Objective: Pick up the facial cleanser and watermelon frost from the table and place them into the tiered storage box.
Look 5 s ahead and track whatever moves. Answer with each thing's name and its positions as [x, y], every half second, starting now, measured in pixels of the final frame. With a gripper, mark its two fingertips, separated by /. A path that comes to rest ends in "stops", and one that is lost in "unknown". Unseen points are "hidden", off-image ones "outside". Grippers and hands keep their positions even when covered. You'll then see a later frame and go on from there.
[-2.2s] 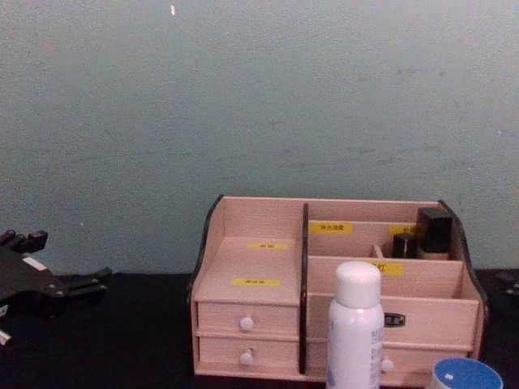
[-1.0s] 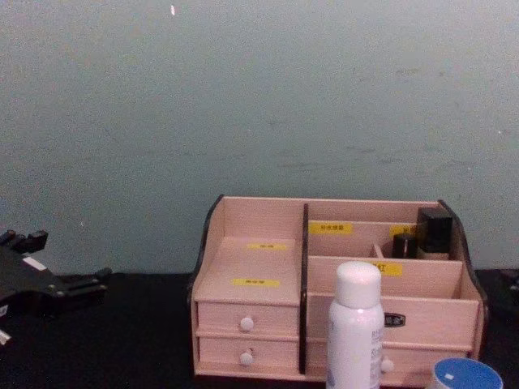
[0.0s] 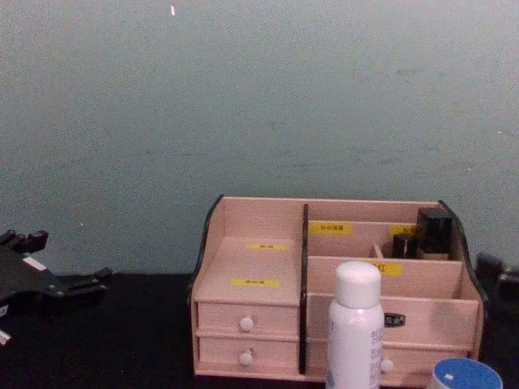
white spray bottle: [355, 342] [355, 342] [355, 342] [355, 342] [355, 342] [355, 342] [355, 342] [355, 340] [360, 281] [367, 188] [363, 184]
robot's right gripper: [482, 265]/outside [418, 327]/[455, 271] [371, 358]/[406, 304] [339, 358]/[377, 309] [323, 358]/[362, 312] [325, 356]/[361, 312] [331, 347]/[354, 319] [330, 343]/[353, 315] [339, 268]/[362, 244] [345, 180]/[373, 165] [342, 167]/[371, 154]

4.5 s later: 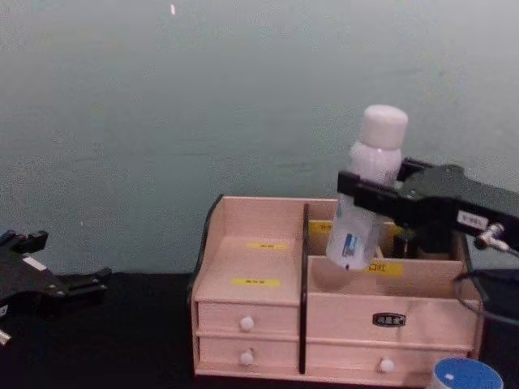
white spray bottle: [367, 188] [363, 184] [358, 185] [353, 213] [353, 226] [350, 229] [342, 230] stops
robot's right gripper: [345, 180]/[373, 165] [342, 167]/[371, 154] [338, 178]/[367, 165] [331, 210]/[359, 196] [332, 225]/[359, 211] [332, 225]/[359, 211] [325, 228]/[366, 208] [326, 216]/[372, 192] [354, 196]/[398, 168] [423, 254]/[459, 213] [451, 340]/[484, 293]

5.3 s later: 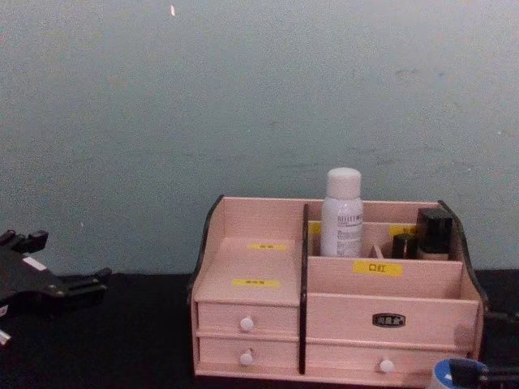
clear jar with blue lid: [464, 384] [464, 384] [464, 384] [464, 384] [464, 384] [464, 384] [464, 384] [463, 383] [460, 380] [434, 358] [373, 312]
robot's right gripper: [456, 371]/[489, 324] outside/[489, 346] outside/[487, 358] outside/[484, 363] outside/[480, 364] outside/[480, 364] outside/[478, 365] outside/[473, 368] outside/[473, 368] [427, 359]/[448, 329] [367, 304]/[387, 275]

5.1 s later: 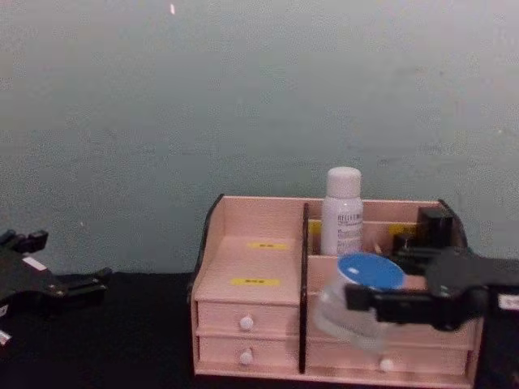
clear jar with blue lid: [359, 302] [296, 261] [262, 250] [257, 243] [257, 241] [257, 240] [256, 243] [255, 248] stops
robot's right gripper: [351, 295]/[371, 265] [281, 251]/[305, 223] [246, 240]/[272, 216] [242, 234]/[269, 214] [244, 231]/[271, 213] [244, 231]/[271, 213] [240, 235]/[276, 211] [239, 231]/[278, 206] [272, 232]/[306, 203] [401, 255]/[435, 226] outside

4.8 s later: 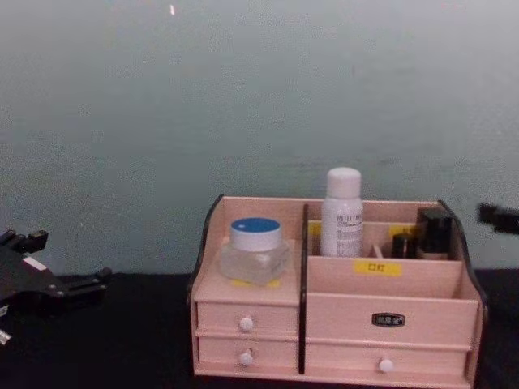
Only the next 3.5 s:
robot's right gripper: [487, 212]/outside [517, 263]/outside [507, 279]/outside stops

